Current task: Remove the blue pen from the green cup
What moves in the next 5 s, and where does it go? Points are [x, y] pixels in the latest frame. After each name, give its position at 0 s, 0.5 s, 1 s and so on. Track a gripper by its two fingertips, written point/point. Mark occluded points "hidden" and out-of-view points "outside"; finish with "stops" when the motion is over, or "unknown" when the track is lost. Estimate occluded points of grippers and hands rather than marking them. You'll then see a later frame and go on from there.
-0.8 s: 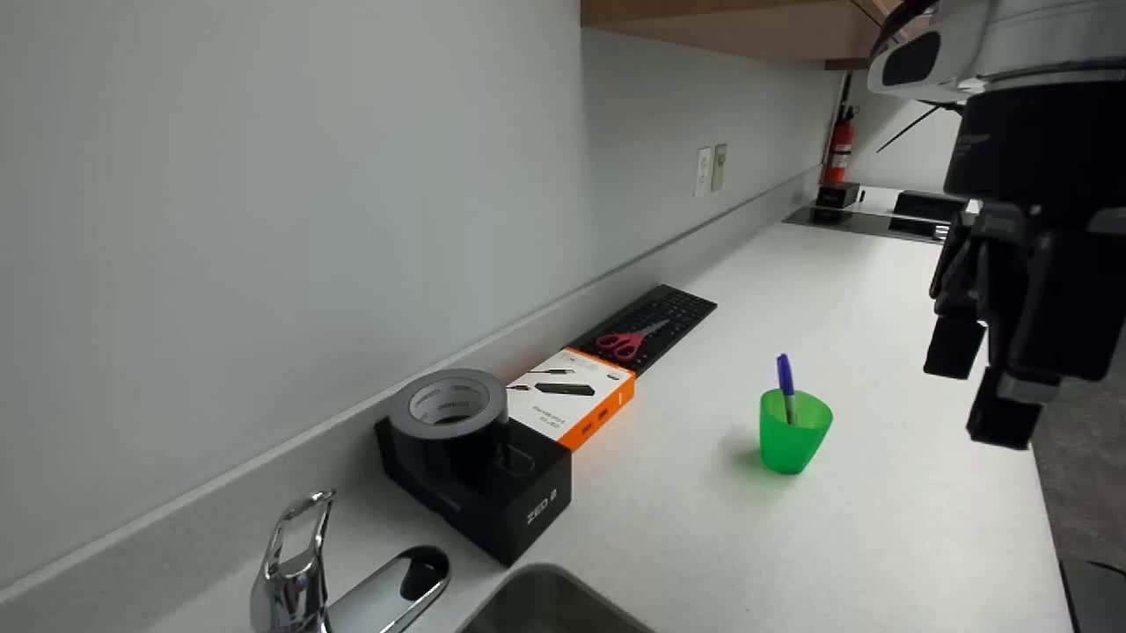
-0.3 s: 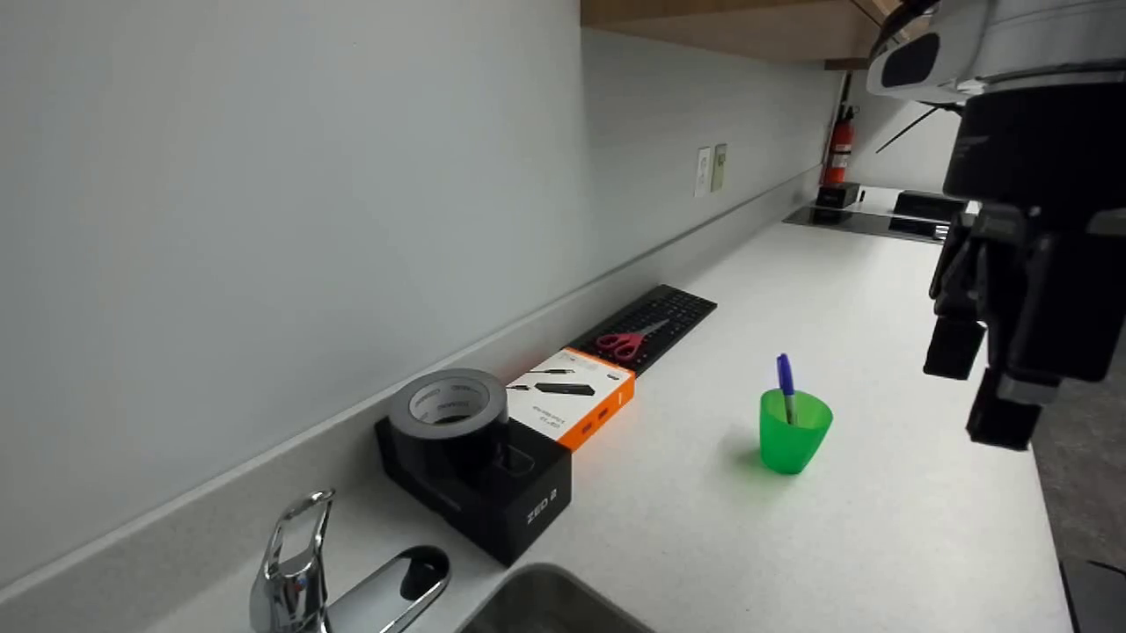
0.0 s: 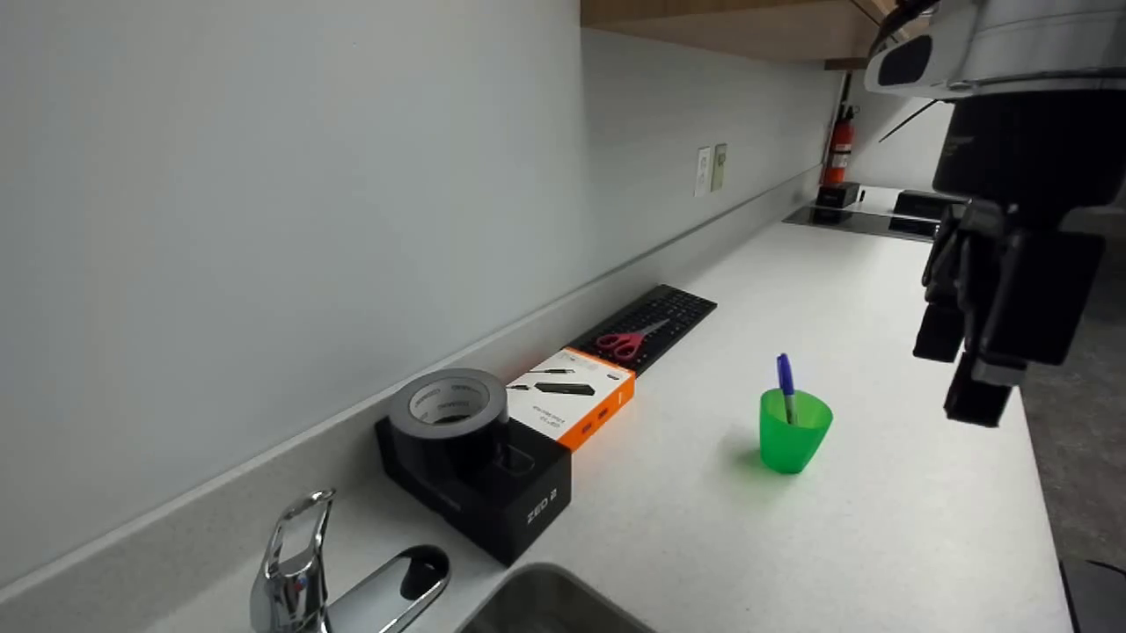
blue capped pen: [790, 406] [790, 406] [790, 406] [790, 406] [790, 406] [790, 406] [795, 395] [802, 377] [804, 376] [802, 414] [808, 500]
green plastic cup: [793, 431] [793, 431] [793, 431] [793, 431] [793, 431] [793, 431] [801, 430] [811, 428] stops
black robot gripper: [971, 418]/[934, 357] [890, 384]/[895, 347] [866, 384]/[881, 349] [846, 385]/[870, 352] [805, 388]/[842, 357] [783, 391]/[817, 367] [784, 377]/[808, 361] [792, 354]/[805, 346] [793, 350]/[802, 346] [788, 386]/[796, 379] [780, 470]/[789, 460]

